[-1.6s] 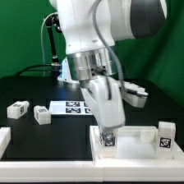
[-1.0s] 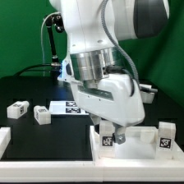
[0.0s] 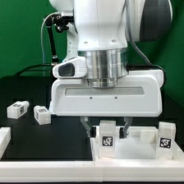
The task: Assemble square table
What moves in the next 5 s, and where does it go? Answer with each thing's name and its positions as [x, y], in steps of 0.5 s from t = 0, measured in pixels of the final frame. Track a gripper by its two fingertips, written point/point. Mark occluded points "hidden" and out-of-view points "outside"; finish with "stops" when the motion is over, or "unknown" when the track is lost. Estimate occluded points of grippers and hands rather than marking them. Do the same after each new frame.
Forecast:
gripper: [96, 137]/[119, 138] [100, 136]/[113, 139] [107, 135]/[108, 140] [107, 134]/[111, 141] [98, 132]/[119, 139] [90, 136]/[124, 137] [99, 136]/[114, 138] [103, 133]/[112, 138] [111, 133]/[111, 139] [110, 133]/[109, 140] [121, 115]/[120, 129]

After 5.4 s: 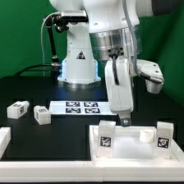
white square tabletop: [135, 145] [135, 145] [135, 145] [135, 145] [135, 145] [135, 145] [135, 145] [135, 146] [135, 145] [134, 145] [116, 141]
white table leg with tags: [106, 140] [106, 140] [106, 140] [106, 140] [106, 140] [106, 140] [106, 140] [107, 140] [108, 140] [108, 140] [115, 139]
white table leg with tags: [164, 141] [164, 141] [164, 141] [164, 141] [164, 141] [164, 141] [164, 141] [165, 141] [165, 140] [165, 140] [151, 128]
gripper: [127, 110]/[127, 124] [128, 110]/[129, 124] [136, 111]/[139, 125] [126, 122]/[129, 132] [123, 122]/[129, 132] [115, 125]/[122, 135] [117, 130]/[125, 140] [119, 133]/[122, 137] [120, 134]/[120, 135] [120, 134]/[120, 135] [95, 131]/[96, 132]

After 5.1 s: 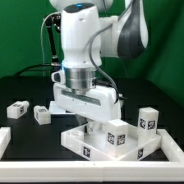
white square tabletop: [111, 140] [110, 139] [109, 138] [107, 138] [106, 138] [112, 139] [124, 141] [131, 142] [135, 144] [135, 145] [135, 145]
white table leg with tags: [117, 139] [129, 132] [137, 126] [139, 121] [137, 118] [133, 117] [139, 118] [146, 118] [149, 119] [149, 120] [148, 121]
white table leg with tags: [148, 125] [133, 117] [119, 111] [106, 109] [95, 110] [89, 115] [91, 118] [98, 118] [101, 119] [101, 120] [101, 121]
gripper: [87, 131]/[89, 132] [82, 132]/[85, 132] [70, 138]/[72, 137] [79, 143]/[81, 142] [88, 146]/[89, 145] [123, 154]/[122, 153] [130, 156]/[129, 155] [142, 156]/[141, 154] [140, 160]/[139, 159] [140, 161]/[135, 150] [140, 164]/[134, 148]

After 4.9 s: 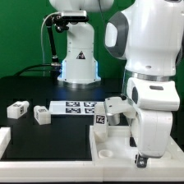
gripper: [140, 164]/[134, 148] [126, 157]/[121, 140] [108, 134]/[110, 122] [81, 126]/[93, 116] [55, 122]/[78, 115] [45, 118]/[68, 110] [51, 117]/[75, 108] [34, 112]/[58, 105] [30, 114]/[54, 107] [33, 111]/[57, 109] [32, 114]/[55, 112]

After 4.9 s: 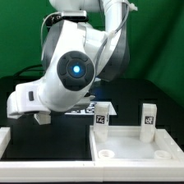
white table leg with tags: [42, 115] [42, 115] [43, 115] [44, 110] [48, 92] [55, 86] [89, 83] [93, 88] [158, 100] [156, 108] [156, 115]
gripper: [32, 113]/[56, 111] [32, 116]/[55, 113] [39, 115]/[49, 114] [40, 114]/[50, 113] [41, 93]/[53, 92] [44, 88]/[57, 86] [82, 78]/[96, 80] [90, 82]/[104, 83] [151, 91]/[166, 92] [144, 96]/[159, 96] [159, 109]/[174, 108]

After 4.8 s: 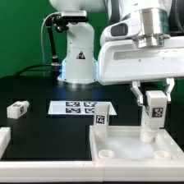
white table leg with tags: [155, 113] [157, 117] [160, 121] [163, 125] [165, 132] [165, 136] [166, 138] stops
gripper: [148, 105]/[162, 104] [156, 110]/[171, 109] [155, 112]/[169, 111] [155, 117]/[169, 117] [159, 122]/[173, 122] [158, 127]/[172, 126] [158, 130]/[172, 130] [150, 131]/[180, 129] [149, 131]/[180, 130] [148, 130]/[180, 129] [152, 131]/outside

